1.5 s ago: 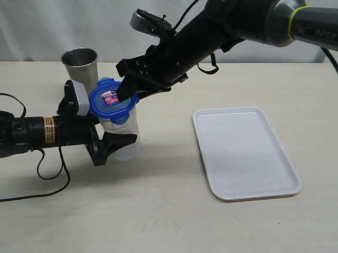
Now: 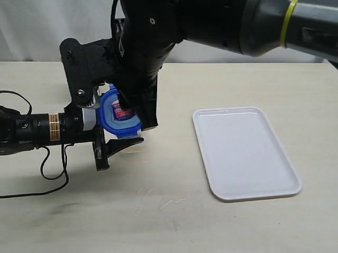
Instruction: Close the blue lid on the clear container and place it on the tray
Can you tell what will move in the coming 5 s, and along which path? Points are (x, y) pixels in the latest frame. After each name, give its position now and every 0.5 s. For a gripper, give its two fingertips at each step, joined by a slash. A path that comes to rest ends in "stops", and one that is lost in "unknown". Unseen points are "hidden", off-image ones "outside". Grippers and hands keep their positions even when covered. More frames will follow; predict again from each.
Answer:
clear plastic container: (124, 124) (124, 127) (125, 129) (122, 133) (122, 135) (122, 136) (123, 135) (124, 131) stops
blue lid: (121, 112) (124, 117) (132, 122) (126, 130) (125, 133) (125, 136) (128, 134) (130, 127) (127, 122) (125, 122) (126, 126)
robot's left gripper: (139, 108)/(145, 140) (138, 111)/(143, 144) (137, 115)/(141, 147) (140, 118)/(141, 151) (140, 118)/(141, 152) (140, 119)/(140, 153) (139, 118)/(140, 152) (137, 115)/(141, 149) (139, 112)/(144, 145) (141, 114)/(144, 148) (142, 110)/(145, 145)
robot's right gripper: (129, 105)/(121, 79) (125, 112)/(115, 87) (137, 120)/(130, 97) (136, 129)/(125, 107) (131, 137)/(124, 117) (130, 137)/(126, 120) (129, 134)/(126, 118) (130, 123)/(125, 101) (130, 117)/(126, 90) (128, 124)/(126, 94) (121, 91)/(125, 71)

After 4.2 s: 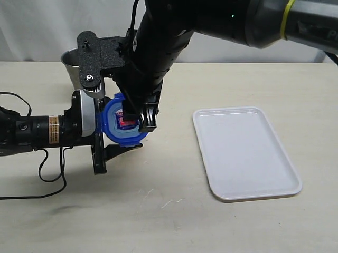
clear plastic container: (123, 128) (123, 130) (123, 130) (125, 131) (125, 132) (124, 134) (124, 136) (124, 131) (125, 117) (125, 109) (125, 111)
blue lid: (125, 120) (125, 124) (127, 127) (132, 129) (130, 130) (129, 134) (130, 137) (131, 126) (132, 97) (133, 81) (134, 83)
robot's left gripper: (140, 112)/(144, 145) (142, 114)/(145, 148) (143, 110)/(145, 144) (141, 112)/(143, 146) (143, 113)/(145, 147) (142, 117)/(143, 151) (143, 121)/(142, 155) (139, 106)/(146, 138) (135, 95)/(147, 122) (132, 93)/(145, 119) (132, 94)/(145, 119)
robot's right gripper: (129, 118)/(125, 86) (127, 107)/(129, 78) (117, 105)/(117, 84) (129, 120)/(128, 99) (121, 117)/(121, 101) (123, 123)/(125, 108) (123, 137)/(125, 123) (129, 106)/(134, 85) (145, 70)/(157, 51) (159, 66)/(164, 61) (149, 77)/(151, 75)

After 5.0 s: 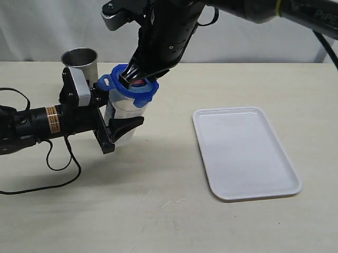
clear plastic container: (125, 111) (125, 108) (125, 108) (124, 110) (123, 113) (122, 116) (121, 110) (118, 99) (109, 85) (95, 68) (89, 54)
blue lid: (134, 83) (142, 80) (143, 80) (144, 85) (145, 89) (146, 93) (146, 90) (145, 81) (141, 74) (136, 68) (135, 62)
robot's left gripper: (132, 94)/(145, 119) (132, 94)/(145, 119) (132, 93)/(145, 118) (132, 93)/(145, 119) (130, 98)/(143, 124) (129, 103)/(141, 128) (132, 89)/(145, 115) (130, 83)/(143, 112) (127, 73)/(134, 106) (127, 72)/(124, 107) (103, 36)/(99, 70)
robot's right gripper: (149, 77)/(151, 75) (147, 52)/(157, 47) (111, 74)/(137, 63) (117, 81)/(133, 72) (113, 96)/(125, 84) (127, 99)/(137, 88) (118, 80)/(129, 68) (136, 32)/(153, 14) (223, 31)/(245, 13) outside outside

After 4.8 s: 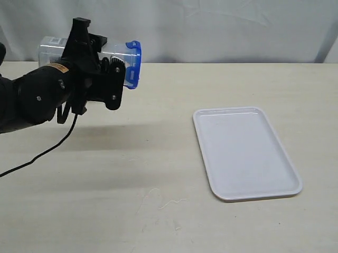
clear plastic container: (87, 58) (92, 49) (97, 85) (113, 127) (130, 158) (176, 128) (230, 82) (214, 71) (228, 77) (240, 97) (236, 115)
blue lid: (133, 64) (139, 59) (140, 89) (151, 123) (172, 149) (214, 103) (262, 38) (242, 33) (255, 42) (256, 64) (244, 83)
robot's left gripper: (104, 40)/(101, 75) (112, 28)/(105, 61) (109, 59)/(105, 93) (124, 112)/(124, 147) (137, 150)/(142, 184) (185, 125)/(190, 162) (242, 71)/(251, 102) (237, 60)/(246, 85) (237, 53)/(248, 77) (249, 75)/(260, 99) (237, 106)/(249, 127)
robot's right gripper: outside outside outside outside outside outside outside outside (297, 29)/(298, 29) (262, 50)/(263, 50) (278, 25)/(279, 26)

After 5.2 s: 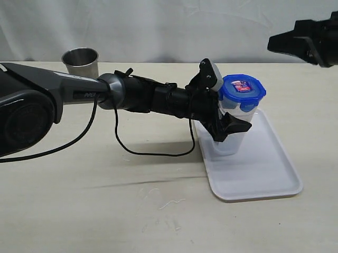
robot's left gripper: (237, 106)/(249, 127) (237, 106)/(249, 127) (236, 104)/(250, 130) (233, 103)/(247, 132) (207, 104)/(218, 129) (201, 103)/(203, 106) (183, 75)/(183, 75) (147, 23)/(147, 23) outside outside outside
robot's right gripper: (266, 45)/(267, 46) (243, 85)/(244, 85) (237, 86)/(238, 86) (236, 86)/(237, 86) (236, 86)/(237, 86) (236, 86)/(237, 86) (233, 33)/(234, 33) outside outside stops

